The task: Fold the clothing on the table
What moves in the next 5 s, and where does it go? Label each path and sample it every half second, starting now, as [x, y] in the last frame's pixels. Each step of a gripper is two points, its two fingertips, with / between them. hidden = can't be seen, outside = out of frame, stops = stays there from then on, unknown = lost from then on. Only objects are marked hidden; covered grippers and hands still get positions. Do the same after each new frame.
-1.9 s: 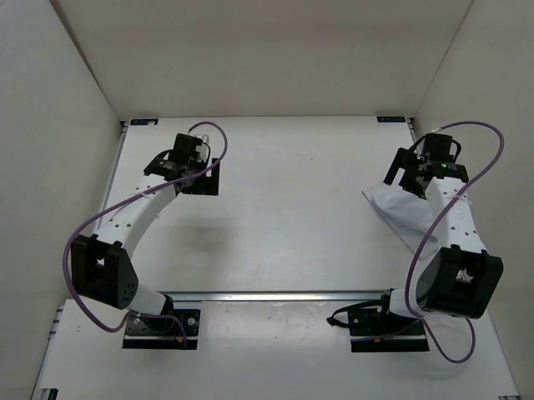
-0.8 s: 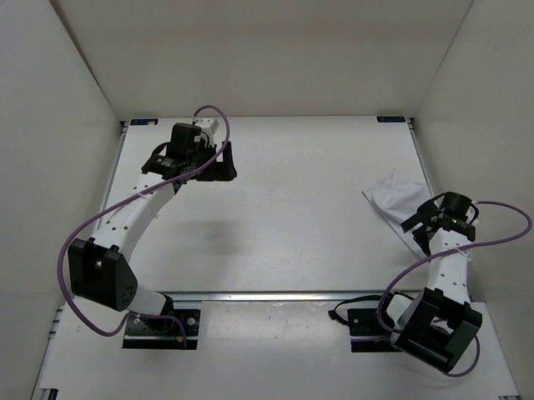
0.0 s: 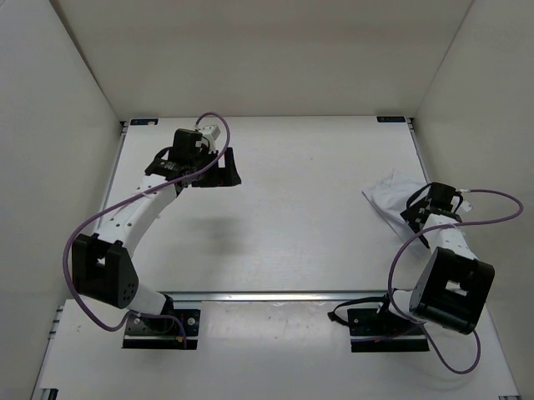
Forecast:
white cloth: [406, 208] [406, 208] [393, 194] [318, 83] [272, 201] [289, 215] [291, 216] [291, 216] [291, 216] [289, 177] [287, 133]
robot's left gripper: [216, 180]/[241, 179] [215, 180]/[241, 179] [215, 181]/[240, 179] [217, 161]/[242, 159] [216, 171]/[240, 169] [219, 192]/[244, 190] [233, 195]/[255, 193] [241, 190]/[260, 187] [247, 191]/[261, 188] [254, 192]/[256, 191] [250, 128]/[250, 128]
robot's right gripper: [409, 222]/[422, 238] [418, 226]/[418, 226] [404, 174]/[404, 174] [335, 78]/[335, 78] [307, 204]/[307, 204] [335, 223]/[347, 226] [328, 203]/[345, 209] [325, 195]/[339, 201] [322, 198]/[334, 202] [325, 198]/[325, 198] [324, 113]/[324, 113]

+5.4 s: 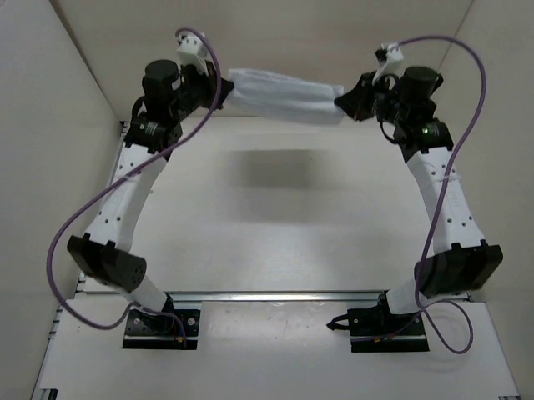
white cloth: [285, 97] [276, 200] [271, 223] [273, 147] [276, 205] [270, 239] [267, 243] [264, 242] [264, 242] [263, 241] [264, 232]
robot's left gripper: [236, 81]/[236, 81] [226, 215]/[226, 215] [228, 193]/[228, 193] [232, 86]/[232, 86] [229, 217]/[229, 217] [229, 221]/[229, 221] [219, 231]/[219, 231] [201, 214]/[222, 209] [228, 239]/[228, 239] [225, 254]/[225, 254] [227, 239]/[227, 239]
robot's right gripper: [336, 103]/[336, 102] [320, 222]/[320, 222] [307, 190]/[307, 190] [336, 90]/[336, 90] [318, 225]/[318, 225] [310, 223]/[310, 223] [307, 220]/[307, 220] [309, 204]/[327, 203] [311, 234]/[311, 234] [302, 236]/[302, 236] [307, 218]/[307, 218]

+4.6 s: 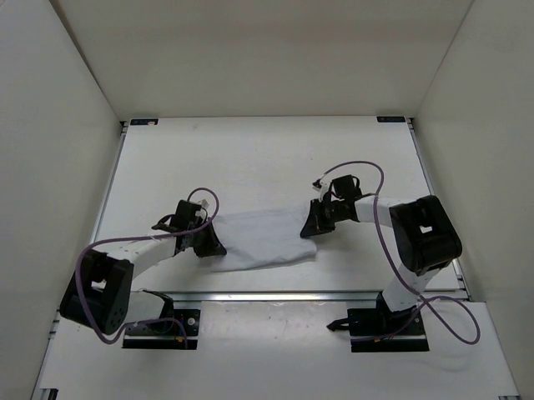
white cloth: [263, 240] [264, 230] [265, 225] [265, 225] [265, 225] [275, 212] [274, 207] [272, 206] [269, 206] [262, 204] [258, 205]
robot's left gripper: [224, 251]/[224, 251] [227, 235]/[227, 235] [213, 213]/[224, 210] [217, 222]/[218, 222] [221, 226]/[222, 226] [228, 224]/[228, 224] [250, 214]/[251, 214] [255, 212]/[255, 212] [253, 212]/[253, 212] [233, 210]/[242, 206] [230, 197]/[230, 197]
robot's right gripper: [301, 234]/[301, 234] [309, 212]/[309, 212] [313, 213]/[326, 215] [308, 217]/[319, 219] [307, 218]/[308, 219] [309, 205]/[309, 205] [282, 185]/[282, 185] [261, 198]/[261, 197] [248, 199]/[249, 199] [250, 174]/[252, 174] [255, 211]/[255, 211]

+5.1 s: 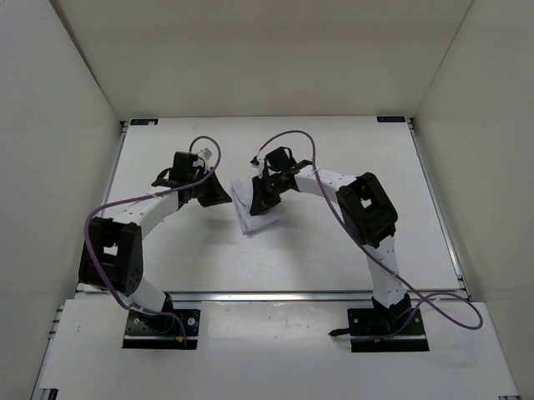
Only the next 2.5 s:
robot's left gripper: [231, 200]/[231, 200] [228, 210]/[229, 210] [231, 209]/[242, 206] [247, 221]/[247, 221] [240, 226]/[241, 226] [205, 199]/[231, 194]
robot's right gripper: [251, 214]/[251, 214] [240, 208]/[240, 208] [280, 162]/[294, 163] [288, 206]/[288, 206] [297, 203]/[299, 203] [313, 191]/[335, 192]

